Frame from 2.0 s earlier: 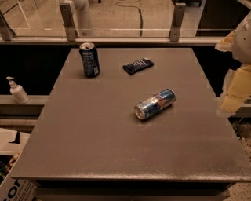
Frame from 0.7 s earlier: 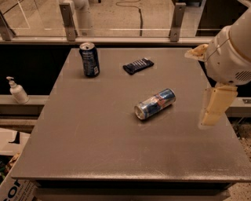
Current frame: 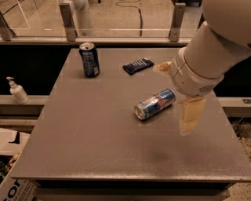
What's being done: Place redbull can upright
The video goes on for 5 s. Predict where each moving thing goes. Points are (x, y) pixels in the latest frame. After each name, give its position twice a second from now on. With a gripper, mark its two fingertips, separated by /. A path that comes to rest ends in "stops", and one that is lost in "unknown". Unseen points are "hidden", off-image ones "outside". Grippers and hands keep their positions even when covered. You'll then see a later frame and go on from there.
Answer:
robot gripper: (154, 69)/(184, 134) (138, 77)/(172, 135) (130, 77)/(166, 130) (128, 76)/(164, 124) (130, 75)/(167, 119) (136, 80)/(168, 118) (146, 90)/(162, 111) (148, 91)/(161, 107) (149, 91)/(161, 106) (149, 92)/(162, 107) (151, 92)/(166, 108)

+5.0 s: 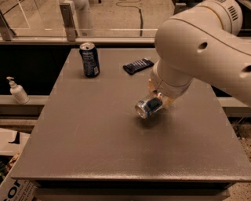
blue and silver Red Bull can: (155, 101) (158, 99) (163, 98) (162, 98) (161, 99) (160, 100) (161, 100) (160, 100) (158, 102) (156, 100) (154, 99)
robot gripper: (151, 92)/(166, 108) (152, 90)/(169, 103) (154, 89)/(174, 99) (153, 90)/(173, 97) (151, 91)/(173, 97) (149, 96)/(171, 95) (150, 98)/(169, 93) (149, 99)/(167, 93) (146, 100)/(162, 93) (144, 98)/(157, 91) (143, 96)/(154, 90)

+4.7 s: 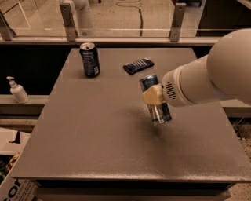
blue and silver Red Bull can: (155, 100) (154, 99) (151, 93) (147, 85) (145, 82) (142, 82) (140, 82) (135, 82) (133, 82) (132, 84) (129, 90)
robot gripper: (144, 97)/(155, 91) (142, 96)/(153, 90) (140, 90)/(150, 85) (139, 81)/(147, 78) (137, 79)/(145, 75) (134, 80)/(144, 75) (132, 81)/(144, 75) (128, 82)/(141, 74) (126, 83)/(140, 74) (125, 86)/(139, 75) (122, 94)/(135, 80)

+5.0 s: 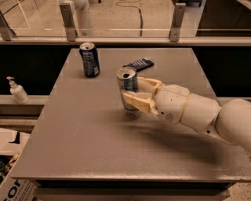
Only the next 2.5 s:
blue and silver Red Bull can: (129, 90) (128, 92) (128, 95) (128, 98) (128, 101) (127, 102)
robot gripper: (122, 94)/(135, 80) (122, 97)/(134, 83) (121, 101)/(134, 85) (122, 105)/(135, 89) (121, 119)/(140, 89) (120, 131)/(143, 87)

